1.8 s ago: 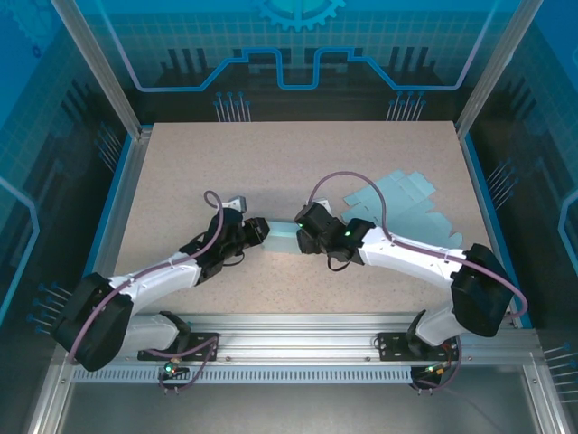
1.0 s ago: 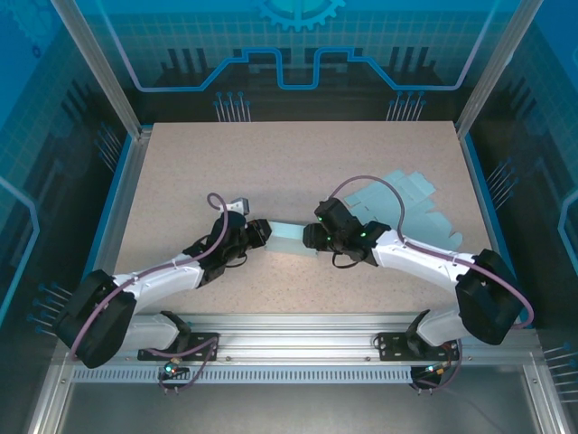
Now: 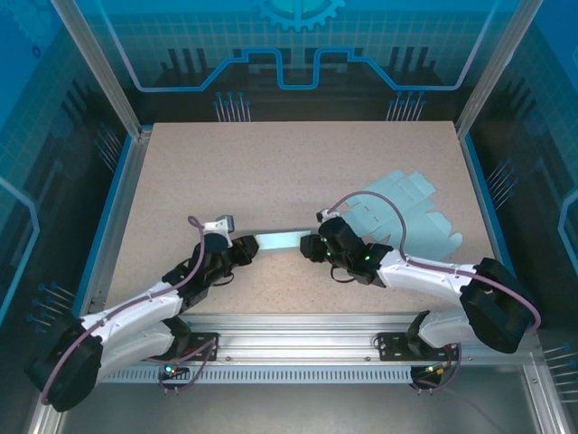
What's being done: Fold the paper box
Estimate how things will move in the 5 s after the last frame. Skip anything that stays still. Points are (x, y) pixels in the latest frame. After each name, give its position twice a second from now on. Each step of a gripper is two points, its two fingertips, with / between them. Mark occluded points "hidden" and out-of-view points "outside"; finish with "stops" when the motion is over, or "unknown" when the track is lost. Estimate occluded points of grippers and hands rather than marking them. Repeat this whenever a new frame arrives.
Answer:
light blue folded paper box: (284, 241) (282, 238) (281, 234) (272, 215) (258, 194) stops
light blue die-cut box blank: (403, 219) (403, 219) (403, 219) (403, 219) (403, 219) (403, 219) (403, 219) (403, 219) (387, 219) (367, 220) (350, 221)
robot's left gripper: (252, 241)/(256, 240) (242, 259)/(252, 256) (250, 247)/(264, 243) (245, 229)/(252, 225) (229, 204)/(236, 199) (219, 201)/(239, 186) (240, 204)/(263, 194) (257, 211)/(276, 199) (268, 209)/(283, 195) (272, 212)/(289, 202) (292, 198)/(310, 195)
robot's right gripper: (304, 242)/(313, 242) (317, 266)/(331, 264) (300, 243)/(318, 244) (284, 225)/(299, 226) (265, 196)/(281, 197) (311, 178)/(339, 182) (404, 181)/(434, 192) (426, 199)/(452, 214) (414, 208)/(439, 224) (373, 219)/(401, 230) (364, 228)/(393, 238)

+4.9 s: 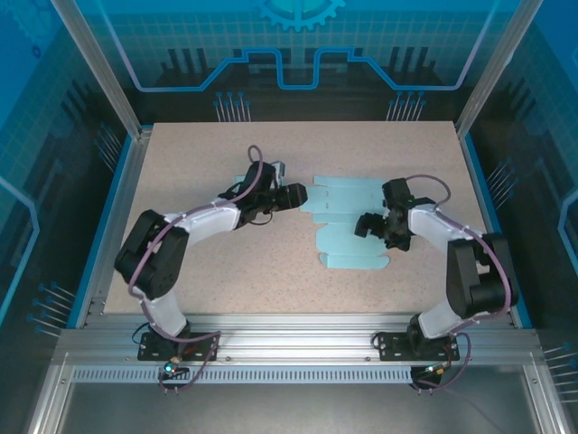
light blue die-cut box blank: (350, 221) (350, 221) (350, 221) (351, 221) (353, 221) (352, 221) (351, 221) (347, 222) (341, 214) (335, 210) (330, 212)
robot's left gripper: (287, 199)/(304, 195) (296, 206)/(316, 205) (291, 202)/(311, 199) (302, 200)/(314, 198) (300, 199)/(311, 196) (301, 199)/(308, 197) (301, 199)/(306, 198) (300, 199)/(306, 197) (285, 169)/(304, 169) (288, 156)/(305, 170) (303, 162)/(314, 178)
robot's right gripper: (361, 233)/(390, 243) (380, 215)/(411, 227) (387, 214)/(420, 226) (391, 208)/(421, 221) (393, 189)/(409, 198) (393, 195)/(405, 201) (386, 188)/(393, 194) (389, 197)/(389, 197) (379, 176)/(380, 175) (370, 176)/(371, 176) (365, 176)/(365, 176)

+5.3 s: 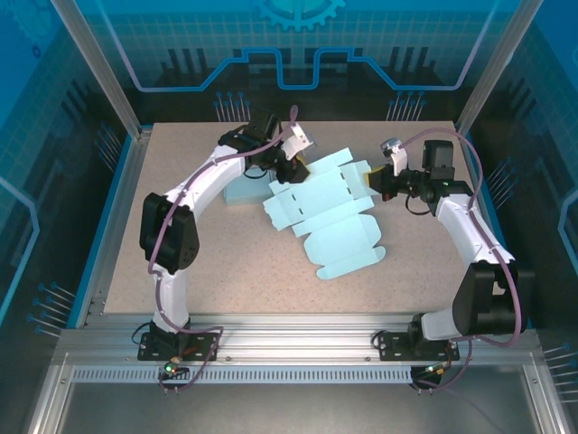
light blue die-cut box blank: (329, 212) (330, 216) (324, 219) (320, 218) (320, 220) (322, 222) (318, 223) (315, 223) (318, 219) (319, 214) (319, 213)
robot's left gripper: (306, 170)/(309, 176) (307, 180)/(307, 181) (308, 186)/(308, 186) (309, 182)/(309, 182) (310, 184)/(310, 185) (313, 185)/(313, 186) (311, 186)/(311, 187) (313, 189)/(313, 190) (318, 185)/(318, 185) (318, 182)/(318, 183) (314, 180)/(314, 181)
robot's right gripper: (365, 176)/(365, 175) (363, 180)/(367, 178) (372, 189)/(381, 190) (362, 195)/(374, 199) (359, 187)/(382, 191) (358, 196)/(383, 202) (357, 185)/(379, 193) (370, 175)/(389, 181) (342, 178)/(357, 183) (335, 181)/(348, 187) (333, 181)/(336, 183)

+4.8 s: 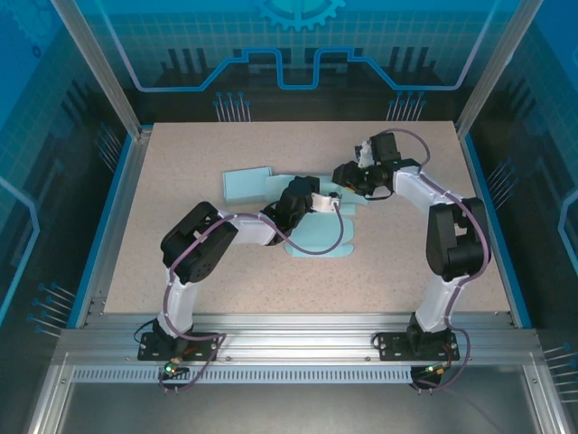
robot's right gripper: (332, 181)/(342, 186) (334, 180)/(339, 183) (353, 189)/(365, 194) (349, 208)/(362, 213) (344, 199)/(354, 204) (338, 195)/(345, 198) (331, 197)/(338, 200) (363, 188)/(373, 193) (378, 177)/(383, 182) (354, 184)/(359, 188) (349, 190)/(355, 194)

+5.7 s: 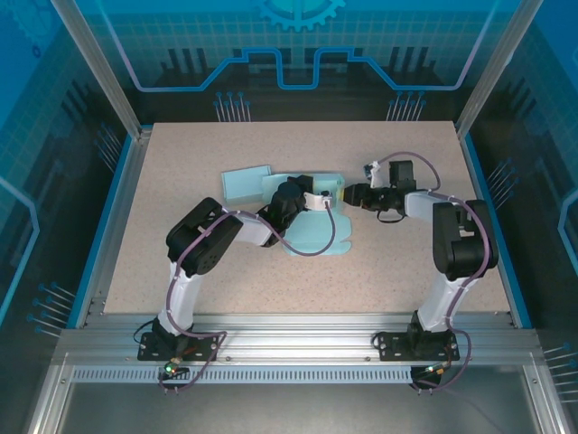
light blue die-cut box blank: (311, 212) (309, 211) (308, 210) (308, 210) (310, 214) (314, 220) (317, 225) stops
robot's left gripper: (311, 179)/(311, 179) (309, 179)/(309, 179) (309, 179)/(309, 179) (309, 181)/(309, 181) (307, 167)/(316, 192) (261, 150)/(294, 163) (248, 194)/(278, 192) (258, 198)/(286, 196) (265, 201)/(293, 197) (260, 207)/(287, 202) (260, 230)/(282, 222)
robot's right gripper: (341, 196)/(349, 199) (330, 195)/(340, 195) (329, 195)/(340, 194) (329, 195)/(336, 194) (332, 193)/(334, 192) (341, 202)/(343, 202) (345, 206)/(347, 206) stops

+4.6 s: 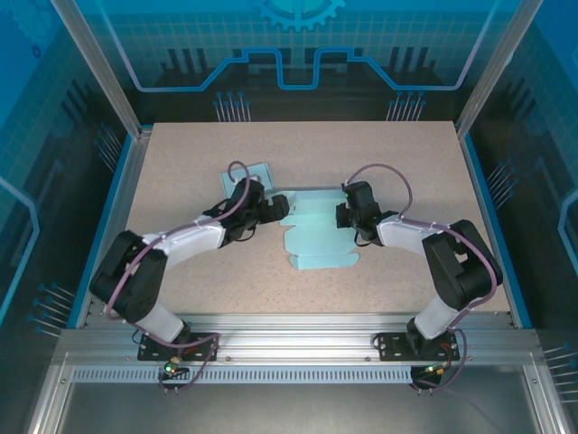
robot's left gripper: (255, 210)/(282, 204) (266, 229)/(287, 221) (279, 225)/(297, 216) (287, 215)/(302, 208) (294, 218)/(307, 212) (280, 223)/(295, 220) (238, 199)/(256, 196) (242, 200)/(256, 198) (259, 200)/(272, 200) (265, 205)/(278, 208) (278, 210)/(290, 218)

